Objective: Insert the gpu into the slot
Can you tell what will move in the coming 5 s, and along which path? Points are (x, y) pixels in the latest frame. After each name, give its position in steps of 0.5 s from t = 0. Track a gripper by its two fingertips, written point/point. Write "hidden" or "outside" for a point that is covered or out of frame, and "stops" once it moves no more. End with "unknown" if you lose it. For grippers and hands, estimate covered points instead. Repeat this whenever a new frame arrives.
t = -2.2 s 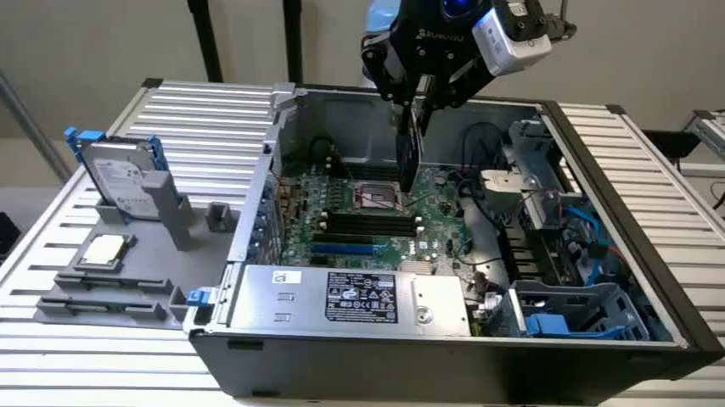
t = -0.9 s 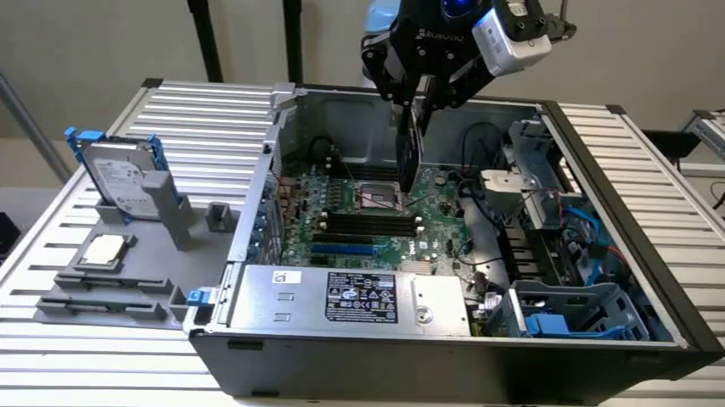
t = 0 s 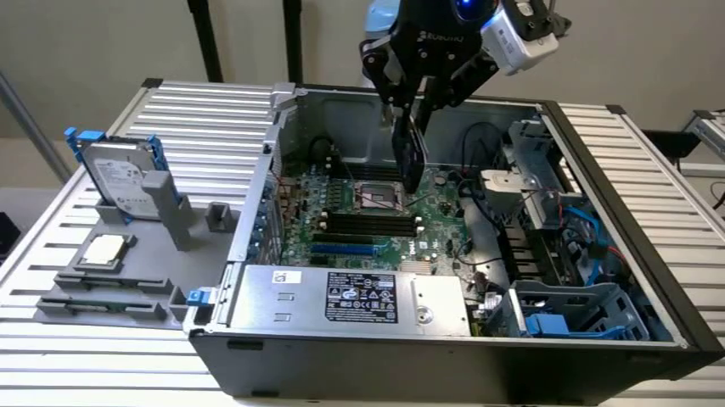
graphics card: (406, 139) (404, 139) (403, 139) (402, 139) (401, 140) (400, 142) (398, 144) (397, 147) (395, 152) (394, 157) (392, 162)
gripper: (415, 128)/(401, 128) (414, 129)/(400, 129) (413, 130)/(399, 131) (411, 131)/(399, 133) (410, 133)/(398, 136) (409, 135)/(398, 138) (408, 137)/(398, 142) (408, 141)/(398, 146) (407, 144)/(399, 150) (406, 148)/(399, 154) (405, 152)/(399, 159)

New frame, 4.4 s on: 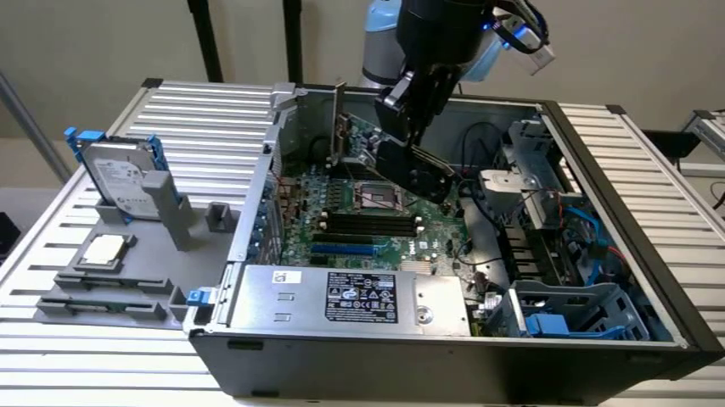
graphics card: (394, 156) (393, 161) (391, 166) (390, 170) (389, 175) (388, 180) (386, 184) (382, 188) (371, 195) (361, 204) (354, 213)
gripper: (406, 147)/(399, 153) (405, 151)/(399, 158) (404, 156)/(399, 163) (403, 160)/(399, 168) (402, 164)/(400, 173) (401, 168)/(400, 177) (400, 171)/(399, 180) (396, 175)/(397, 184) (390, 181)/(390, 191) (372, 188)/(372, 197) (367, 197)/(367, 206)

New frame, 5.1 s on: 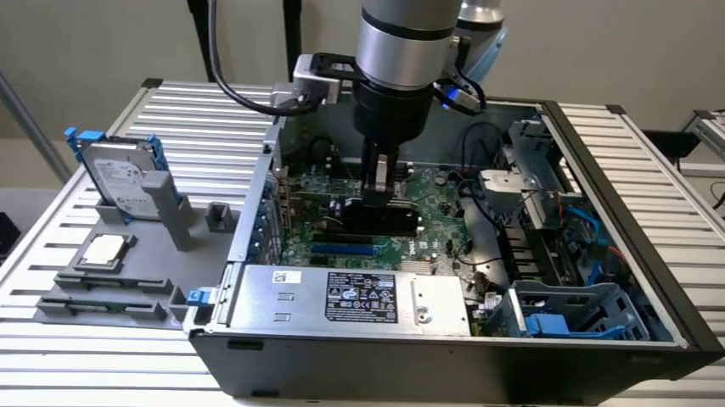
graphics card: (352, 215) (351, 216) (350, 217) (348, 219) (346, 221) (344, 222) stops
gripper: (367, 199)/(367, 208) (367, 202)/(367, 212) (364, 203)/(364, 213) (363, 205)/(363, 215) (362, 208)/(361, 218) (359, 209)/(359, 219) (358, 210)/(357, 220) stops

